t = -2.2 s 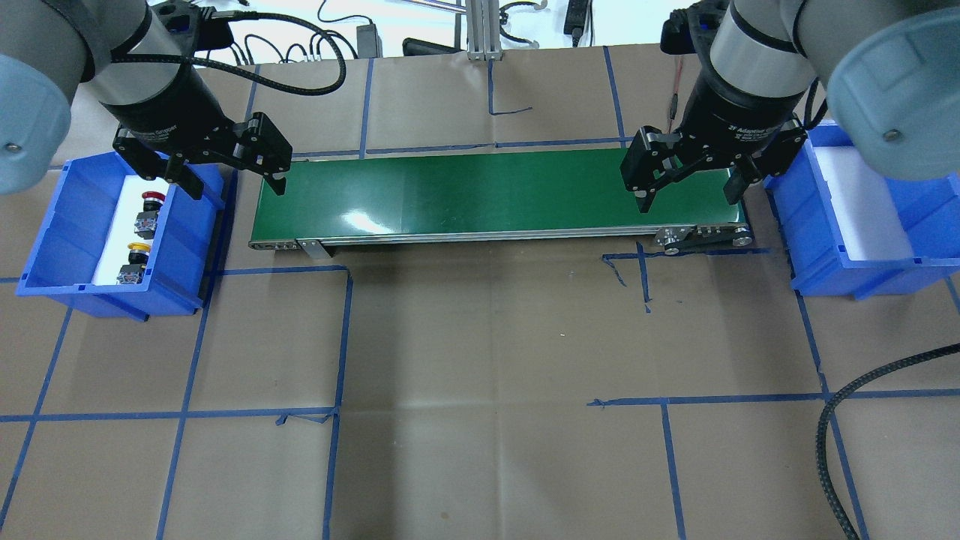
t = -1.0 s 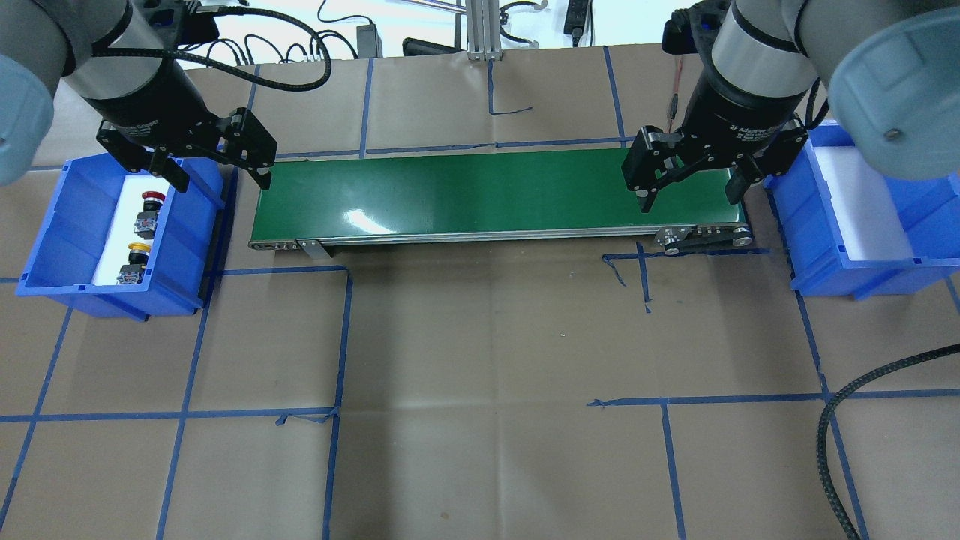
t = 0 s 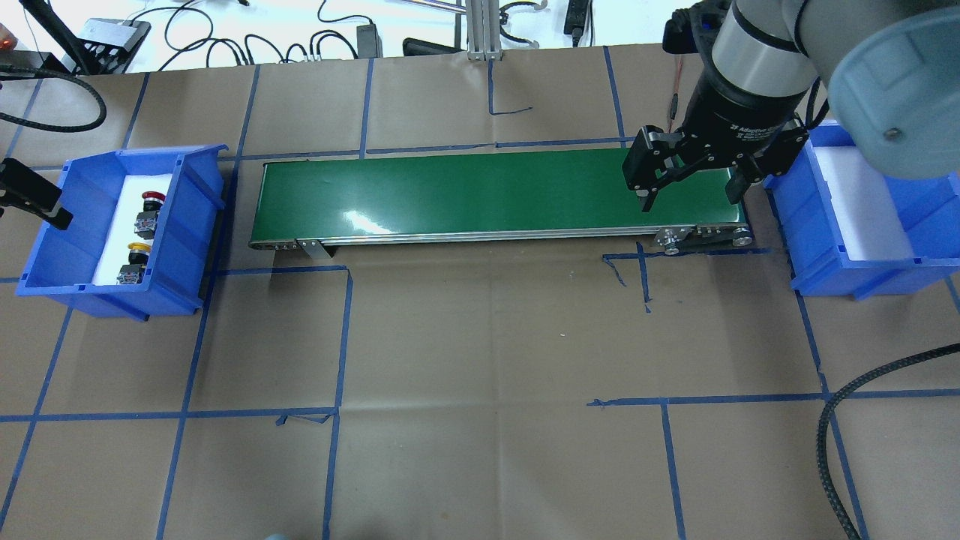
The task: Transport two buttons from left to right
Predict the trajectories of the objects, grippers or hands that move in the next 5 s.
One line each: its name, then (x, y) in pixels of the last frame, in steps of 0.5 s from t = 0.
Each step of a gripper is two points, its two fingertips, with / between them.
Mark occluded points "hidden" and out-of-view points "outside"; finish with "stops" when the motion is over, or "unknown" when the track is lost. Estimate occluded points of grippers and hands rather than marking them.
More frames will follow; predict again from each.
yellow-capped push button: (134, 264) (134, 264) (134, 264) (134, 264) (134, 264) (134, 264) (134, 264) (134, 264) (133, 264) (120, 258) (89, 234)
robot's left gripper: (3, 219)/(67, 224) outside/(55, 246) (41, 259)/(97, 266) (58, 260)/(112, 265) (68, 259)/(120, 262) (85, 264)/(136, 264) (91, 264)/(142, 264) (107, 266)/(156, 264) (109, 266)/(158, 265) (123, 264)/(146, 264) (87, 231)/(110, 231)

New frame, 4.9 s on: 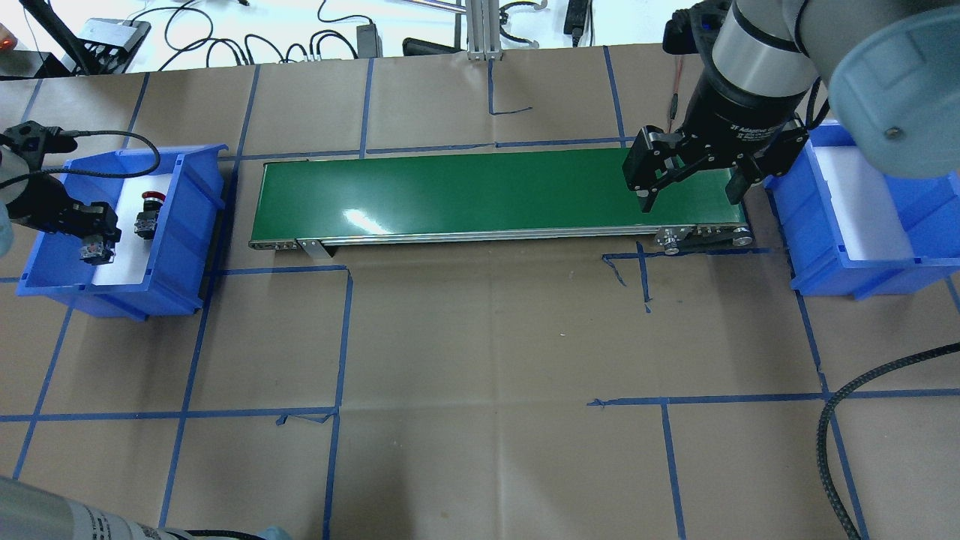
yellow-capped push button: (99, 241) (59, 194) (124, 151) (203, 164) (282, 178) (335, 190) (345, 199) (358, 195) (370, 193) (385, 193) (394, 193)
robot's left gripper: (97, 239)/(120, 239) (51, 190)/(76, 190) (140, 138)/(165, 139) (284, 148)/(308, 150) (326, 176)/(348, 178) (323, 191)/(345, 193) (303, 179)/(351, 182) (276, 146)/(333, 149) (218, 122)/(279, 122) (120, 130)/(179, 130) (52, 157)/(108, 159)

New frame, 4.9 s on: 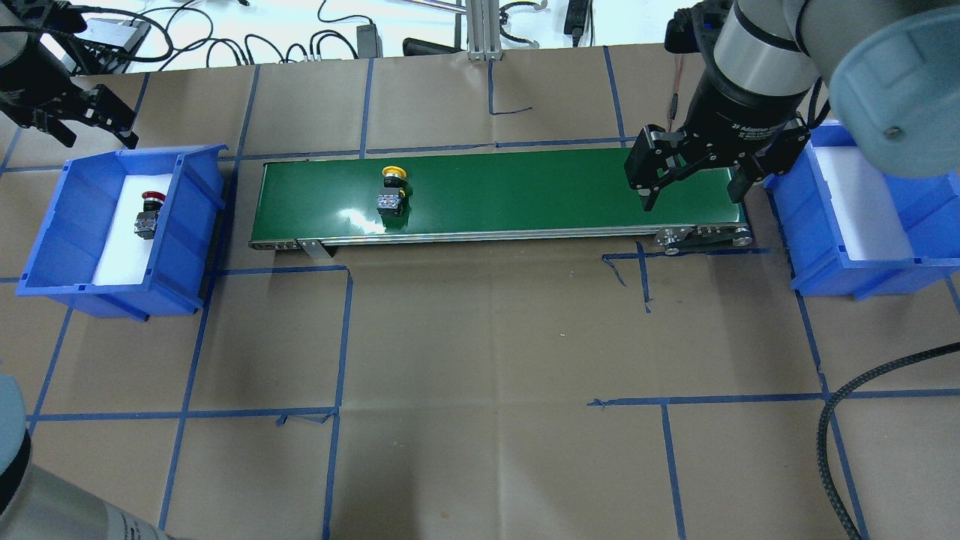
yellow-capped push button: (391, 193) (406, 192) (423, 191) (436, 191) (449, 190) (463, 189) (475, 188) (487, 187) (500, 187) (512, 187) (525, 186)
red-capped push button: (149, 214) (149, 214) (149, 214) (149, 214) (148, 214) (144, 213) (121, 196) (96, 177) (109, 156) (178, 140) (237, 146)
robot's left gripper: (59, 152)/(116, 154) (56, 170)/(109, 173) (85, 186)/(136, 188) (110, 207)/(160, 209) (123, 215)/(170, 217) (135, 216)/(163, 217) (124, 201)/(145, 202) (87, 176)/(110, 177) (92, 158)/(116, 159) (172, 139)/(197, 140) (247, 145)/(271, 145)
robot's right gripper: (648, 204)/(728, 197) (648, 205)/(728, 198) (648, 205)/(729, 198) (648, 205)/(728, 198) (648, 205)/(729, 198) (650, 204)/(731, 197) (650, 203)/(731, 197) (650, 202)/(731, 196) (647, 188)/(727, 182) (627, 156)/(699, 150) (621, 152)/(690, 147)

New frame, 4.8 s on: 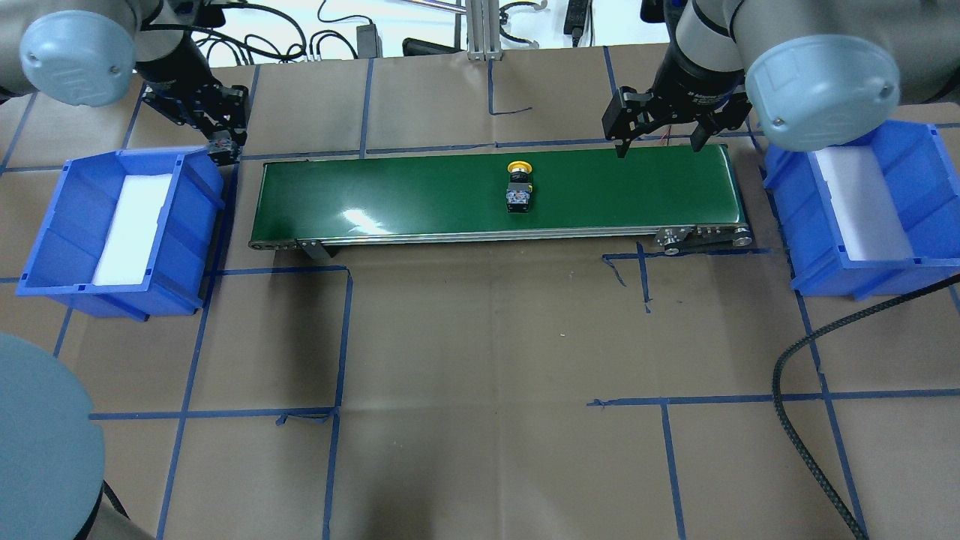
yellow-capped push button: (519, 186) (531, 185) (544, 185) (556, 185) (568, 185) (581, 184) (594, 183) (607, 183) (618, 183) (629, 183) (675, 152)
red-capped push button: (223, 139) (254, 155) (284, 170) (311, 184) (321, 192) (333, 192) (345, 191) (358, 191) (369, 191) (379, 189) (393, 187)
robot's left gripper: (217, 141)/(241, 142) (266, 153)/(290, 154) (293, 171)/(315, 171) (303, 186)/(325, 186) (291, 182)/(333, 181) (268, 161)/(323, 161) (230, 151)/(295, 151) (215, 169)/(287, 169) (218, 175)/(291, 176) stops
robot's right gripper: (623, 151)/(692, 146) (619, 154)/(687, 150) (602, 165)/(664, 163) (611, 173)/(673, 172) (618, 175)/(679, 176) (613, 152)/(672, 156) (608, 146)/(665, 150) (604, 158)/(659, 162) (601, 178)/(654, 181) (613, 187)/(644, 189) (663, 151)/(689, 152)

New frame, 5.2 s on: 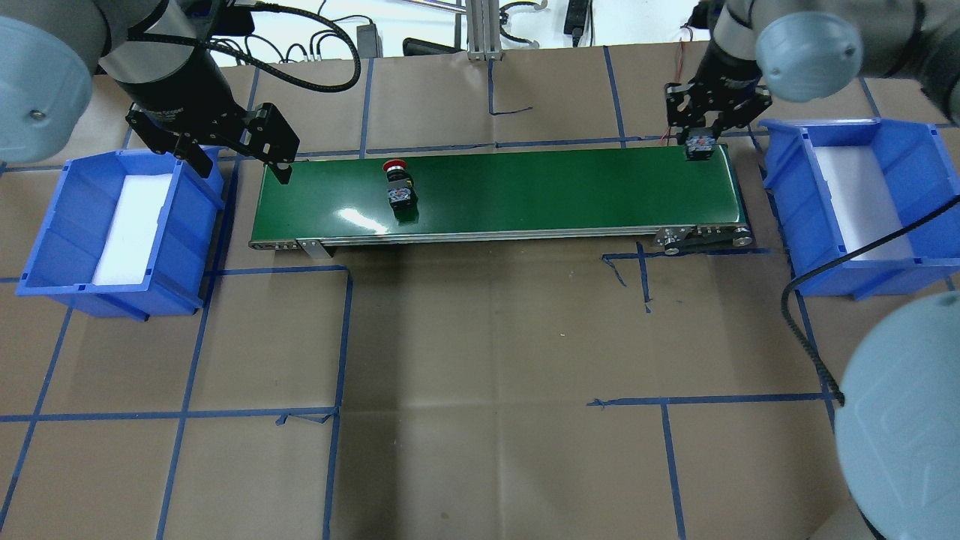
yellow-capped push button: (699, 135) (847, 110) (890, 163) (883, 208) (869, 230) (862, 238) stops
red-capped push button: (399, 186) (412, 185) (427, 183) (442, 183) (453, 182) (462, 181) (480, 181) (488, 180) (509, 180) (523, 180) (539, 178)
robot's right gripper: (712, 127)/(740, 129) (861, 115)/(893, 116) (884, 172)/(913, 172) (864, 209)/(890, 209) (846, 240)/(870, 240) (841, 244)/(877, 244) (856, 212)/(913, 212) (868, 149)/(935, 154) (784, 102)/(855, 105) (662, 111)/(733, 109) (649, 122)/(717, 119)

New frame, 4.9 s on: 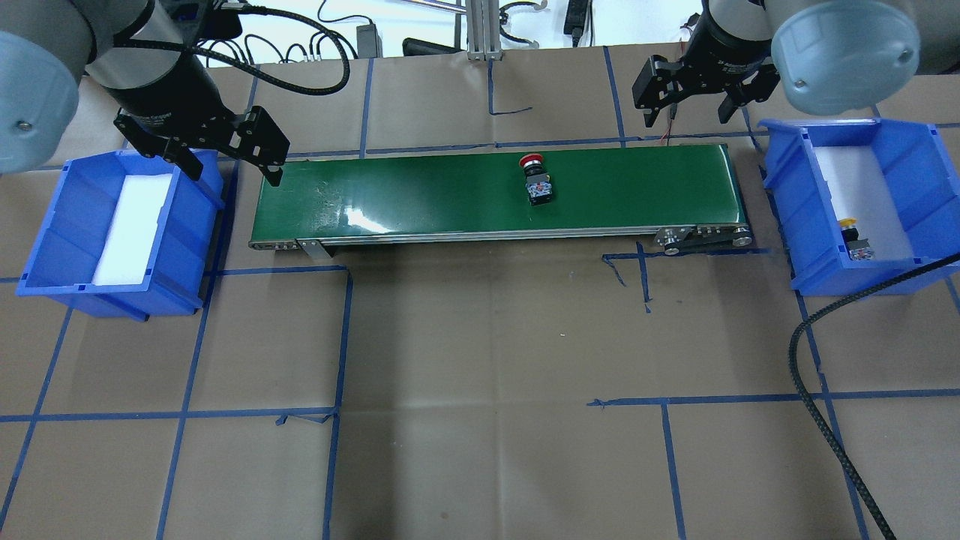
red-capped push button: (537, 179) (550, 177) (560, 177) (577, 177) (593, 177) (609, 177) (645, 162) (702, 133) (765, 112) (855, 125) (887, 156)
robot's right gripper: (651, 120)/(719, 117) (645, 131)/(710, 128) (640, 134)/(703, 132) (627, 139)/(686, 138) (606, 150)/(661, 152) (600, 169)/(653, 171) (600, 180)/(648, 182) (636, 159)/(659, 158) (765, 108)/(793, 108) (881, 123)/(909, 123) (872, 163)/(897, 164)

